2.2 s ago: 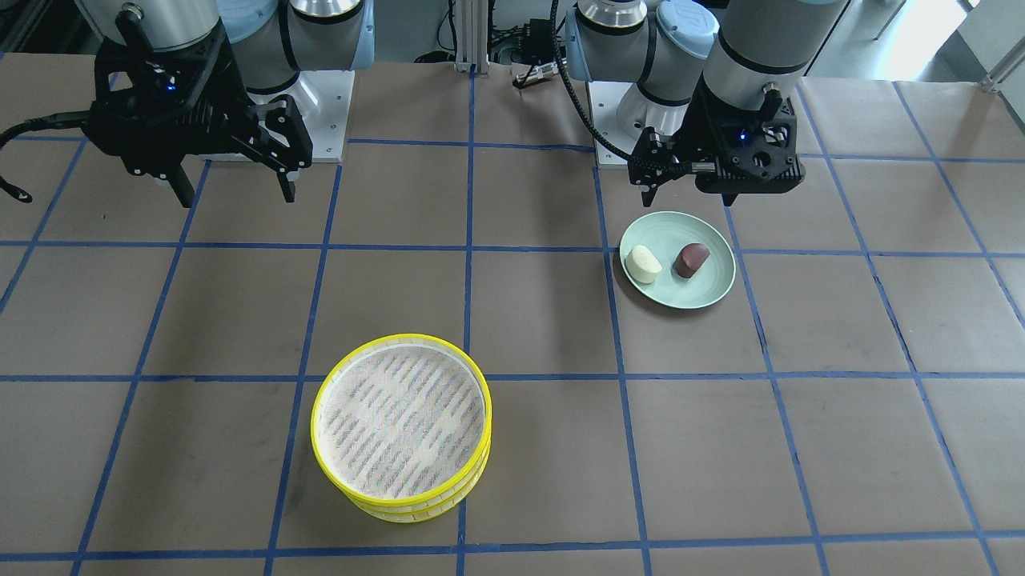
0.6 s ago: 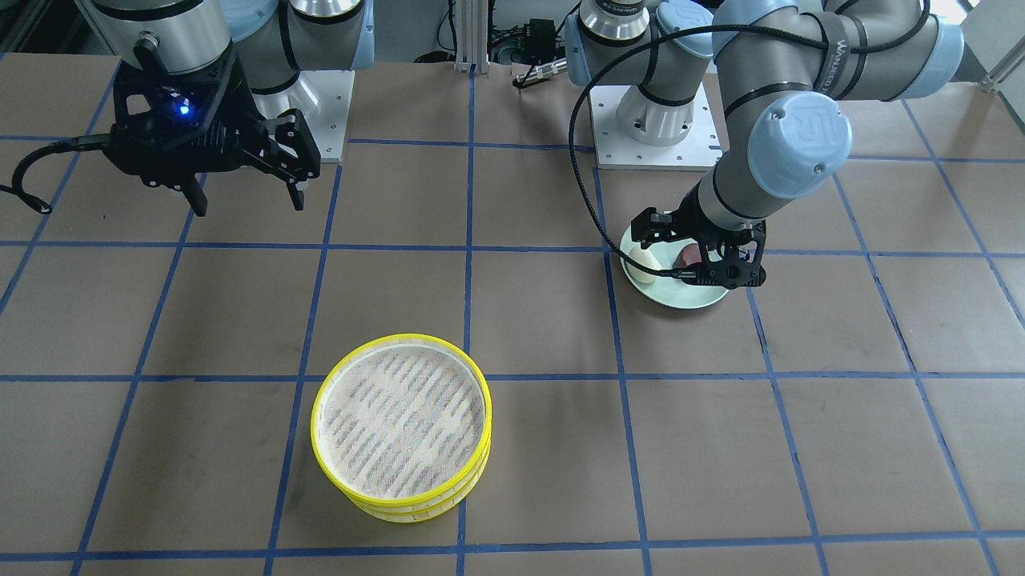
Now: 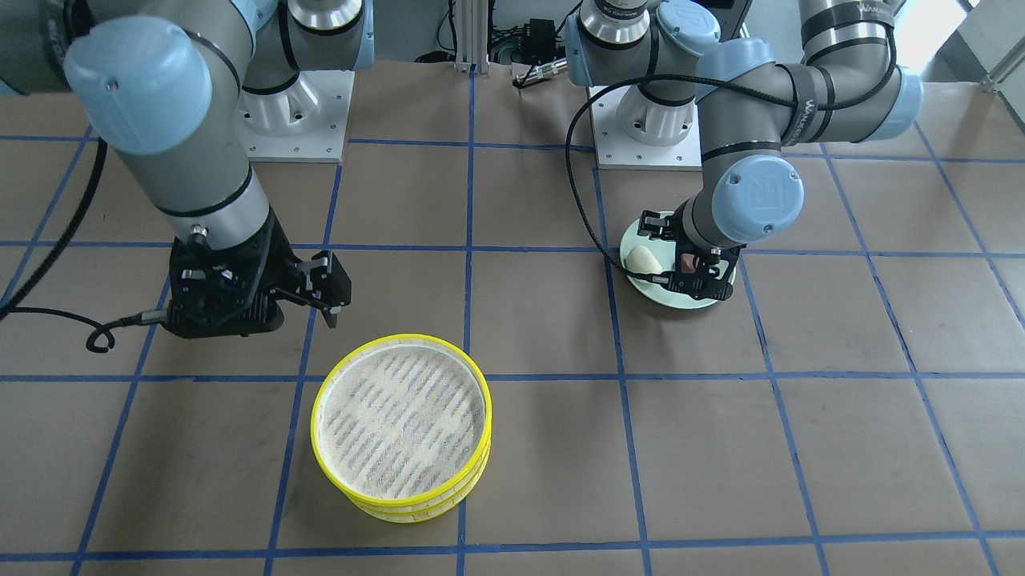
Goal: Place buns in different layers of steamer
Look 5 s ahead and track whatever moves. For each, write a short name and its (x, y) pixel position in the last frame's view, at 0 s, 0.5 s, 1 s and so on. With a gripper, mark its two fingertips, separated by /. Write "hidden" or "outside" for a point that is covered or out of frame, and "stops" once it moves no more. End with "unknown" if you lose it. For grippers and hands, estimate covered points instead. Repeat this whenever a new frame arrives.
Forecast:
yellow-rimmed steamer layer: (402, 422) (402, 422) (402, 422) (403, 423) (405, 424) (404, 426) (371, 420) (317, 408) (289, 391) (264, 374) (244, 360)
white bun: (644, 262) (644, 262) (644, 262) (644, 262) (644, 262) (644, 262) (644, 262) (644, 262) (650, 270) (656, 278) (651, 292)
robot's left gripper: (696, 243)/(653, 235) (687, 260)/(645, 253) (681, 266)/(641, 259) (674, 267)/(636, 260) (667, 271)/(629, 264) (666, 274)/(629, 267) (665, 274)/(630, 267) (656, 272)/(638, 269) (650, 277)/(649, 277) (661, 282)/(660, 282) (660, 290)/(659, 290)
robot's right gripper: (335, 337)/(258, 344) (348, 404)/(277, 407) (354, 422)/(287, 423) (347, 426)/(299, 427) (332, 427)/(315, 427) (326, 427)/(319, 427) (317, 423)/(310, 423) (239, 412)/(231, 412) (168, 387)/(160, 388) (158, 369)/(150, 369) (155, 369)/(146, 370)

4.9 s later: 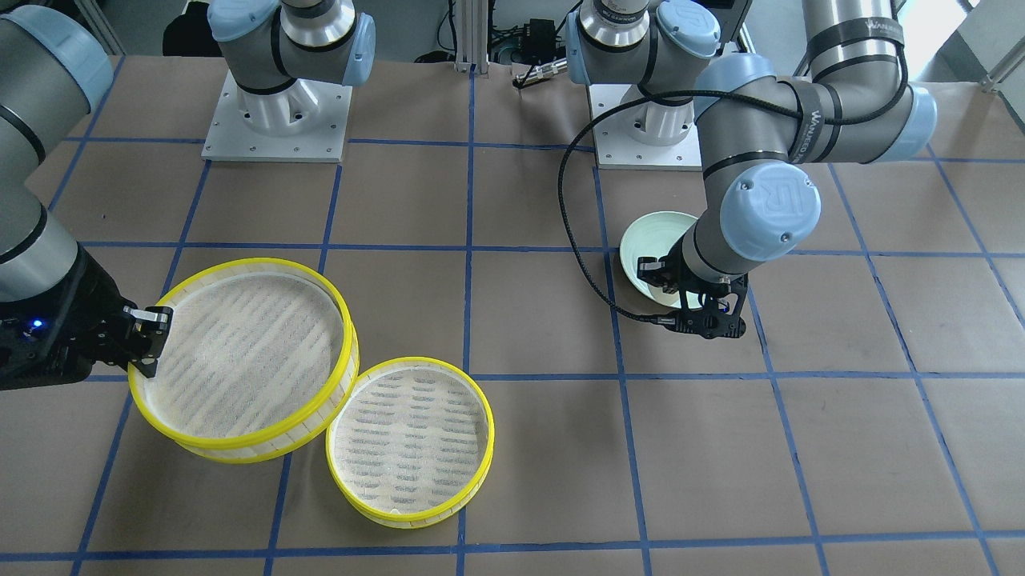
yellow-rimmed steamer layer: (243, 360) (245, 359) (246, 359) (247, 358) (247, 358) (247, 358) (251, 358) (255, 358) (283, 370) (336, 396) (362, 411)
white bun: (661, 285) (611, 320) (560, 355) (517, 381) (477, 405) (442, 427) (452, 428) (462, 428) (468, 429) (468, 429) hidden
robot's left gripper: (665, 288)/(665, 287) (628, 312)/(628, 312) (572, 351)/(571, 351) (509, 390)/(508, 390) (468, 412)/(467, 412) (450, 430)/(450, 430) (450, 433)/(446, 432) (479, 426)/(435, 420) (568, 382)/(504, 381) (643, 322)/(578, 322) (718, 250)/(653, 243)
robot's right gripper: (154, 370)/(146, 371) (156, 368)/(148, 370) (157, 369)/(149, 370) (159, 369)/(150, 370) (158, 369)/(150, 370) (158, 368)/(150, 369) (159, 368)/(151, 369) (161, 368)/(152, 369) (187, 370)/(179, 370) (254, 394)/(247, 394) (309, 415)/(302, 414)

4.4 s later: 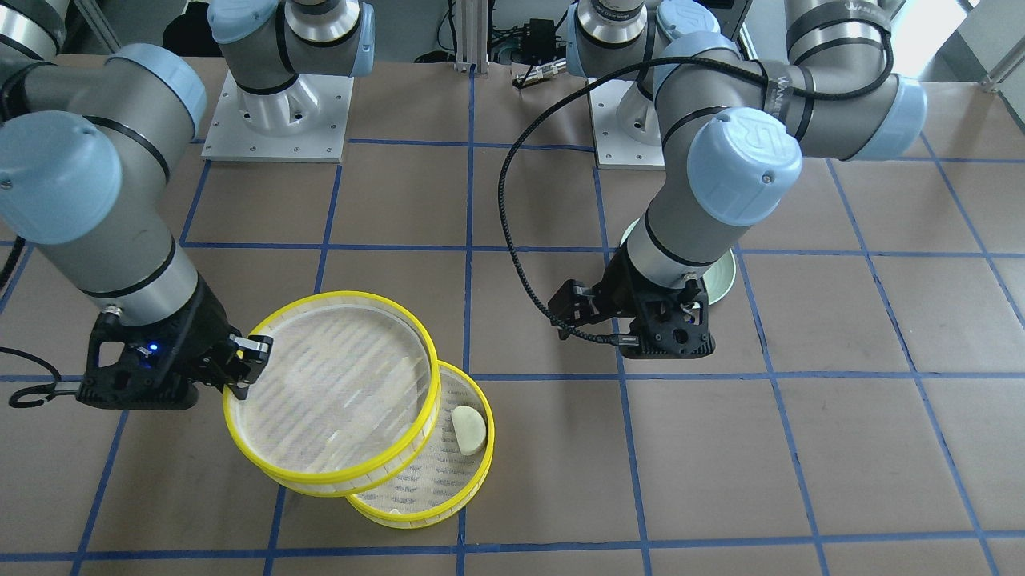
yellow-rimmed steamer layer: (331, 394) (357, 408) (383, 423) (401, 432) stops
robot's left gripper: (627, 335)/(561, 336) (707, 257)/(643, 254) (720, 233)/(660, 220) (717, 233)/(662, 220) (708, 254)/(657, 241) (701, 264)/(654, 252) (711, 267)/(664, 256) (708, 264)/(664, 253) (706, 264)/(663, 254) (703, 266)/(667, 258) (687, 265)/(678, 263)
robot's right gripper: (239, 388)/(232, 388) (303, 413)/(296, 413) (320, 425)/(313, 424) (323, 423)/(316, 422) (324, 418)/(317, 417) stops

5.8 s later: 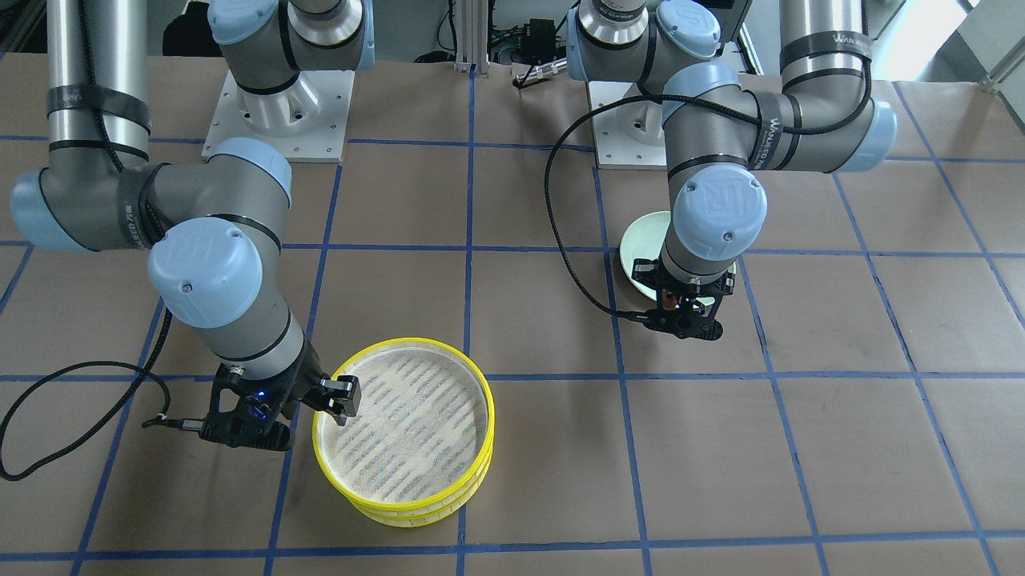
brown bun: (671, 299) (631, 312) (591, 325) (524, 350) (455, 376) (434, 393) (426, 394) (420, 392) stops
robot's left gripper: (676, 291)/(672, 291) (676, 302)/(671, 301) (613, 319)/(609, 319) (531, 348)/(526, 347) (450, 384)/(445, 383) (443, 403)/(436, 402) (467, 399)/(415, 395) (576, 346)/(506, 344) (693, 239)/(623, 243) (706, 209)/(637, 216) (716, 208)/(649, 219)
robot's right gripper: (339, 417)/(301, 412) (312, 370)/(243, 366) (260, 249)/(174, 247) (268, 230)/(182, 229) (272, 230)/(187, 228) stops

